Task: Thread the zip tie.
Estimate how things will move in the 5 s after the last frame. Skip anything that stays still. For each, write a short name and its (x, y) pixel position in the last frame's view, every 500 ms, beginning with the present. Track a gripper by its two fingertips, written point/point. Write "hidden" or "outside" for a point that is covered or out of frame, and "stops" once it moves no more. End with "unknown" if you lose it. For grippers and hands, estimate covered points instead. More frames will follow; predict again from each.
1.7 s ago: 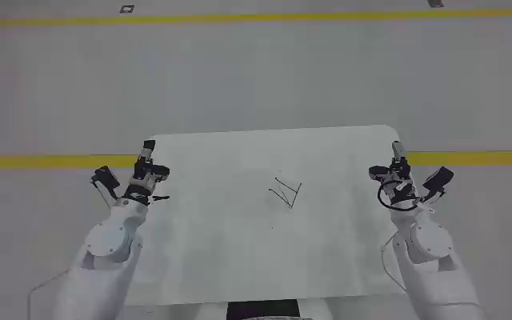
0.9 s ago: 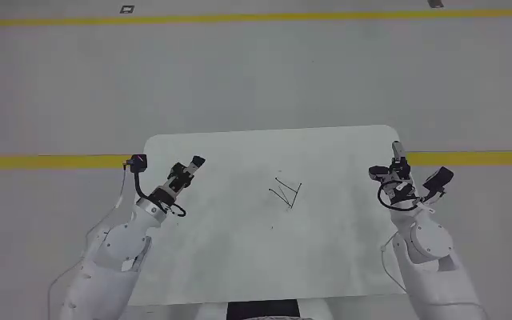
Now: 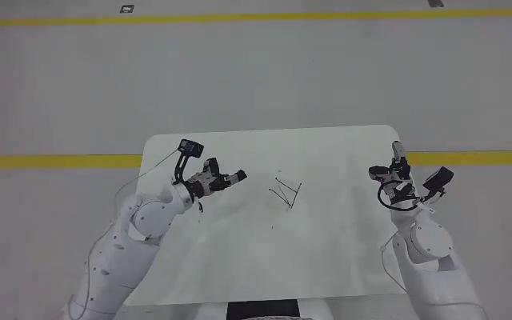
robot's left gripper: (217, 165)/(246, 175) (228, 163)/(259, 182) (229, 164)/(260, 182) (250, 161)/(274, 194) (263, 178)/(282, 216) (265, 163)/(281, 203) (265, 163)/(281, 204) (281, 165)/(289, 209) (278, 167)/(285, 210) (272, 168)/(278, 210) (275, 168)/(280, 200)

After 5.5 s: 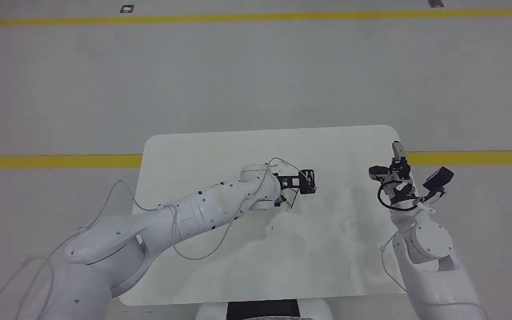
curved black zip tie: (296, 196) (296, 196) (296, 197) (295, 198) (295, 199) (294, 199) (294, 199) (293, 199) (292, 200) (292, 204) (296, 212)
robot's left gripper: (281, 178)/(283, 201) (280, 181)/(281, 203) (279, 182)/(280, 204) (283, 183)/(284, 206) (284, 186)/(284, 205) (281, 187)/(281, 204) (280, 189)/(281, 202) (281, 188)/(281, 200) (281, 194)/(281, 194) (286, 196)/(286, 196) (280, 203)/(280, 203)

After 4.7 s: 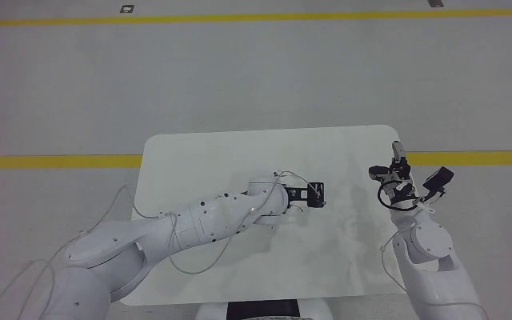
black zip tie: hidden hidden hidden hidden (247, 175) (238, 162) (223, 154) (219, 146) (216, 125) (214, 119) (208, 112)
curved black zip tie: (293, 206) (298, 215) stops
robot's left gripper: (288, 198)/(288, 199) (276, 204)/(276, 205) (274, 201)/(274, 202) (270, 198)/(270, 198) (257, 181)/(257, 181) (238, 160)/(238, 160) (222, 153)/(222, 154) (219, 142)/(220, 142) (218, 122)/(218, 122) (217, 119)/(217, 119) (210, 118)/(210, 118)

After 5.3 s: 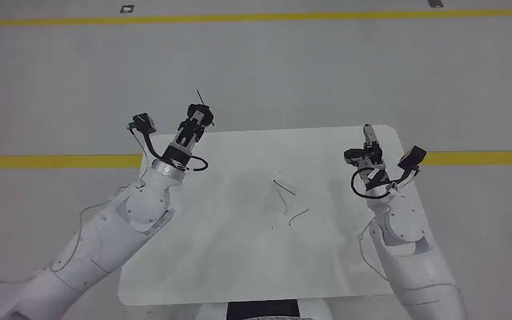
black zip tie: (205, 108) (204, 106) (204, 106) (204, 106) (207, 114) (220, 126) (227, 130) stops
robot's left gripper: (206, 106)/(206, 106) (205, 105)/(205, 105) (205, 105)/(205, 105) (205, 105)/(205, 105) (208, 112)/(208, 112) (220, 125)/(220, 125) (228, 128)/(228, 128) stops
robot's right gripper: (369, 123)/(351, 149) (358, 118)/(342, 144) (358, 118)/(342, 144) (299, 131)/(292, 156) (289, 133)/(283, 158) (264, 140)/(257, 164) (254, 138)/(248, 162) (252, 129)/(239, 156) (251, 130)/(239, 157) (246, 127)/(236, 153) (237, 132)/(234, 144)

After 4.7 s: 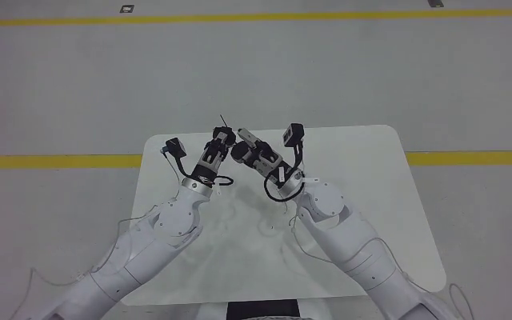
black zip tie: (228, 130) (228, 130) (228, 130) (228, 130) (228, 130) (235, 132) (243, 137) (243, 144) (242, 152) (239, 158) (234, 164)
robot's left gripper: (228, 128)/(228, 128) (228, 128)/(228, 128) (228, 128)/(228, 128) (228, 128)/(228, 128) (228, 128)/(228, 128) (229, 128)/(229, 127) (221, 141)/(212, 120) (216, 150)/(207, 129) (215, 164)/(203, 142) (213, 166)/(191, 140) (216, 175)/(194, 150)
robot's right gripper: (242, 128)/(235, 148) (236, 134)/(233, 144) (234, 137)/(234, 141) (235, 138)/(235, 141) (236, 139)/(236, 139) (239, 138)/(239, 139) (249, 138)/(249, 138) (253, 145)/(253, 146) (254, 151)/(254, 152) (250, 161)/(250, 161) (248, 164)/(248, 164)

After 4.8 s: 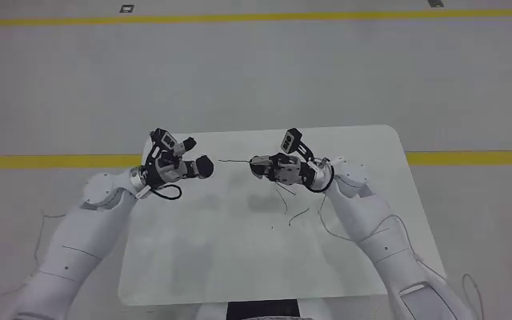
black zip tie: (237, 161) (229, 169) (221, 175) (217, 176) (216, 177) (219, 181) (221, 184) stops
robot's left gripper: (214, 165)/(192, 140) (217, 183)/(192, 155) (221, 181)/(198, 153) (226, 183)/(206, 156) (229, 185)/(209, 157) (230, 186)/(215, 161) (232, 184)/(226, 170) (231, 184)/(228, 175) (230, 182)/(230, 181) stops
robot's right gripper: (250, 161)/(250, 161) (244, 170)/(244, 171) (234, 174)/(233, 175) (229, 176)/(229, 177) (228, 176)/(228, 176) (230, 179)/(230, 179) (230, 181)/(230, 182) stops

